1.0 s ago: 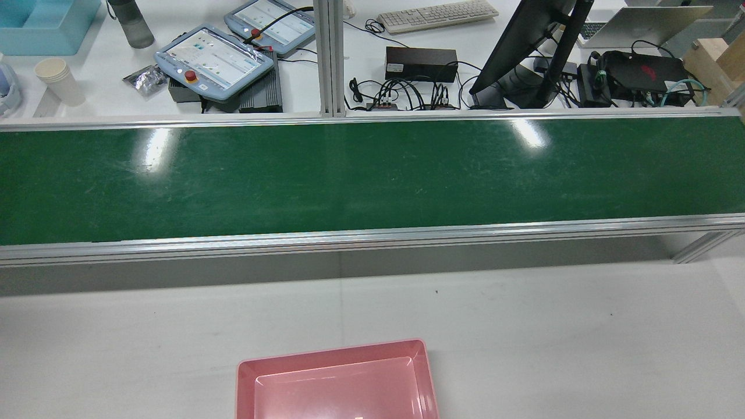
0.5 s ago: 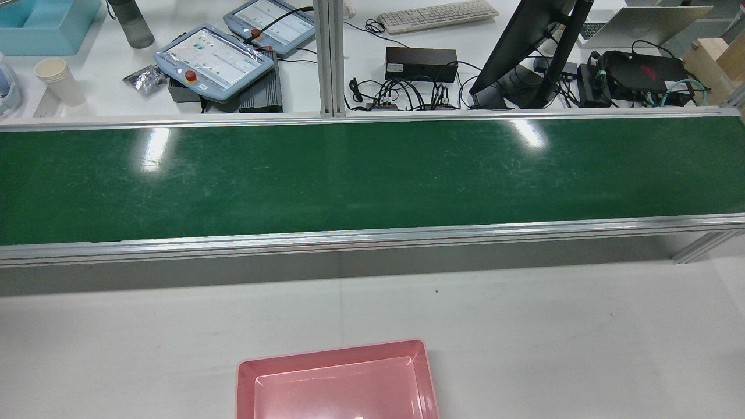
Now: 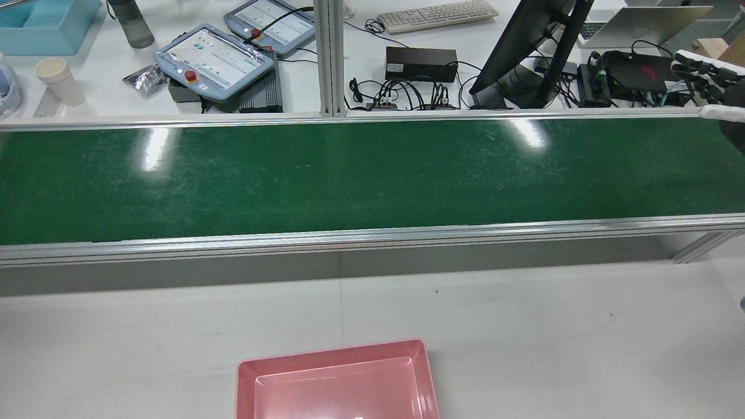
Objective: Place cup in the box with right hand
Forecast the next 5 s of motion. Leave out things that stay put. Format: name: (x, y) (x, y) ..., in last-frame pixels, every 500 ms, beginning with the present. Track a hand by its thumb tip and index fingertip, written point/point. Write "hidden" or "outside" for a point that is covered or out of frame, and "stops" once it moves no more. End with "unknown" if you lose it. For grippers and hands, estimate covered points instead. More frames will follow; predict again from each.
blue plastic cup: hidden (2, 159) (43, 155) (84, 151) (128, 150) (172, 148) (217, 147) (261, 146) (306, 145) (351, 143) (391, 142)
white and grey robot hand: (701, 112)/(676, 52) (599, 109)/(586, 48) (576, 124)/(572, 65) (553, 137)/(557, 78) (533, 132)/(538, 73) (517, 134)/(523, 74) (508, 144)/(513, 85) (499, 155)/(504, 96) (496, 156)/(501, 97) (495, 155)/(500, 96) (487, 160)/(491, 102)

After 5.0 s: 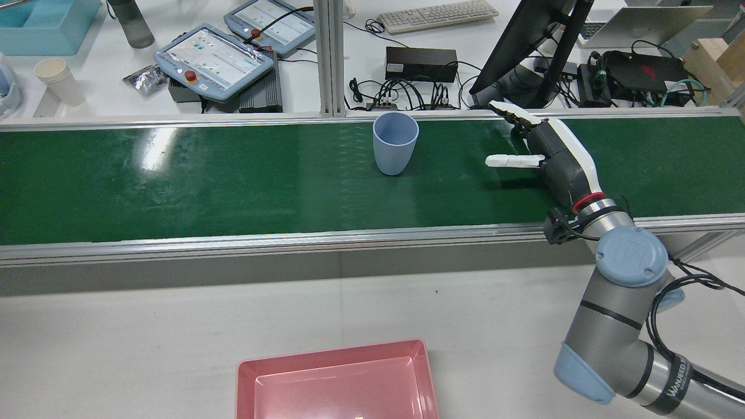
blue plastic cup: (395, 142) (439, 141) (468, 138) (496, 135) (522, 130) (533, 112) (475, 188) (403, 307) (378, 341) (390, 418) hidden
white and grey robot hand: (487, 161)/(490, 102) (483, 163)/(487, 105) (486, 155)/(489, 109) (490, 146)/(491, 113) (494, 138)/(492, 113) (503, 127)/(488, 94) (445, 214)/(428, 171) (375, 342)/(359, 292) (363, 404)/(335, 303) (380, 402)/(348, 258) (459, 300)/(418, 162)

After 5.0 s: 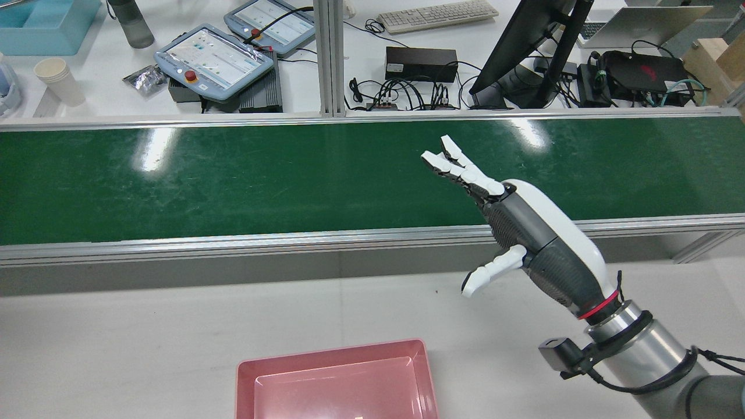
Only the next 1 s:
white and grey robot hand: (466, 292)/(424, 155) (599, 172)/(557, 80) (724, 111)/(688, 48)

